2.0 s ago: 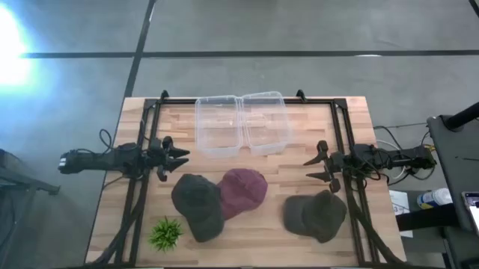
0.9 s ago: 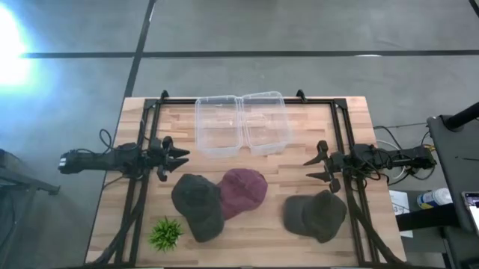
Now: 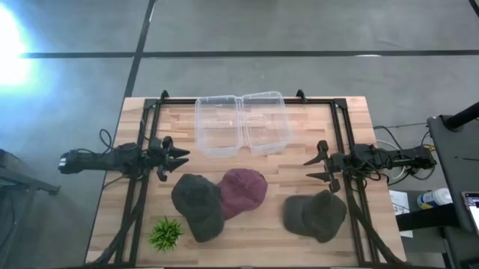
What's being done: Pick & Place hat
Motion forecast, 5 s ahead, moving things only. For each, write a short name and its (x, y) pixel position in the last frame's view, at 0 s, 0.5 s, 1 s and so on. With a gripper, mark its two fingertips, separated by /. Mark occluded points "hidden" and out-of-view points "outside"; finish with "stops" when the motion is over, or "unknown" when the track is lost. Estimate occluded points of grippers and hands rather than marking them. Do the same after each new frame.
robot's left gripper: (189, 153)/(188, 159) (189, 153)/(188, 159) (189, 153)/(188, 159) (188, 152)/(186, 156) (184, 141)/(181, 141) (192, 152)/(192, 153) (201, 173)/(203, 178) (207, 181)/(208, 186) (231, 196)/(232, 202) (271, 207)/(275, 212) (281, 212)/(286, 213)
robot's right gripper: (306, 175)/(304, 166) (306, 175)/(303, 166) (306, 164)/(304, 161) (308, 157)/(303, 158) (295, 154)/(293, 154) (292, 193)/(296, 191) (296, 213)/(301, 210) (299, 220)/(304, 217) (307, 224)/(312, 220) (303, 219)/(307, 215) (303, 219)/(307, 215)

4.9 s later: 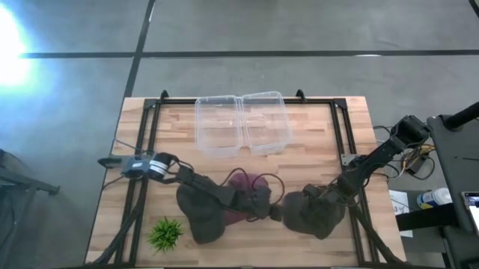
dark olive-gray baseball cap: (314, 212) (310, 212) (299, 204) (265, 169) (231, 133) (211, 114) (211, 121) (222, 129) stops
robot's left gripper: (281, 212)/(286, 213) (285, 206)/(289, 207) (292, 206)/(292, 207) (270, 183)/(270, 183) (213, 132)/(213, 132) (199, 128)/(199, 128) (209, 117)/(210, 117) (215, 131)/(221, 137) (193, 190)/(197, 200) (194, 200)/(195, 209) (201, 211)/(202, 221)
robot's right gripper: (303, 219)/(307, 214) (298, 219)/(302, 215) (293, 217)/(296, 213) (302, 212)/(301, 207) (304, 189)/(304, 183) (301, 191)/(304, 186) (293, 197)/(296, 193) (278, 215)/(280, 210) (249, 235)/(252, 233) (216, 237)/(220, 236) (213, 217)/(218, 215)

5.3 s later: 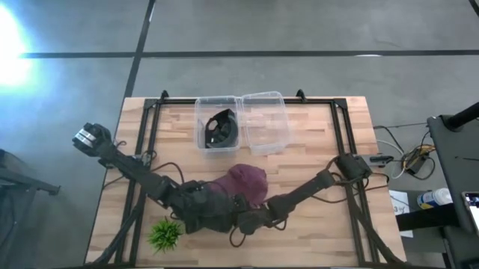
charcoal baseball cap: (207, 207) (222, 194) (237, 131) (227, 121) stops
maroon baseball cap: (238, 188) (240, 188) (244, 187) (244, 187) (244, 187) (243, 188) (241, 190) (238, 192) (236, 192) (239, 190) (252, 164)
robot's left gripper: (208, 211)/(209, 220) (200, 193)/(201, 204) (186, 151)/(190, 163) (183, 147)/(189, 155) (191, 174)/(197, 182) (205, 200)/(210, 203) (207, 194)/(212, 196) (215, 193)/(219, 195) (214, 198)/(218, 200) (220, 198)/(220, 198) (236, 188)/(236, 188)
robot's right gripper: (214, 215)/(217, 214) (234, 203)/(234, 203) (246, 144)/(246, 144) (231, 121)/(232, 121) (227, 135)/(233, 132) (247, 188)/(255, 185) (238, 196)/(245, 195) (224, 203)/(232, 200) (226, 201)/(234, 198) (233, 199)/(241, 195) (270, 179)/(277, 175)

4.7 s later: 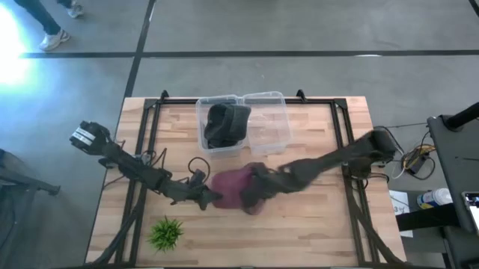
maroon baseball cap: (241, 188) (259, 148) (261, 117) (265, 120) (265, 125) stops
robot's left gripper: (224, 196)/(224, 196) (240, 163)/(240, 163) (253, 107)/(253, 107) (268, 115)/(269, 115) (253, 107)/(257, 108) (239, 106)/(242, 112) (205, 134)/(206, 139) (181, 156)/(178, 161) (184, 161)/(182, 165) (188, 162)/(186, 166) (189, 162)/(187, 166)
robot's right gripper: (242, 195)/(250, 191) (285, 178)/(292, 174) (306, 170)/(314, 165) (319, 159)/(325, 156) (319, 155)/(324, 150) (318, 146)/(322, 140) (309, 152)/(311, 144) (311, 149)/(314, 140) (303, 157)/(306, 150) (303, 165)/(304, 158) (308, 163)/(306, 155)

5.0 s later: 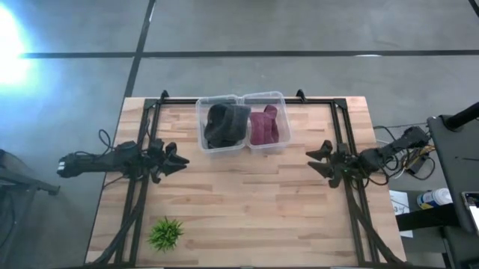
robot's right gripper: (308, 163)/(306, 155) (302, 153)/(302, 145) (299, 164)/(299, 155) (297, 165)/(297, 157) (297, 165)/(297, 156) (297, 165)/(297, 156) (297, 165)/(297, 156) (298, 165)/(297, 156) (304, 166)/(302, 156) stops

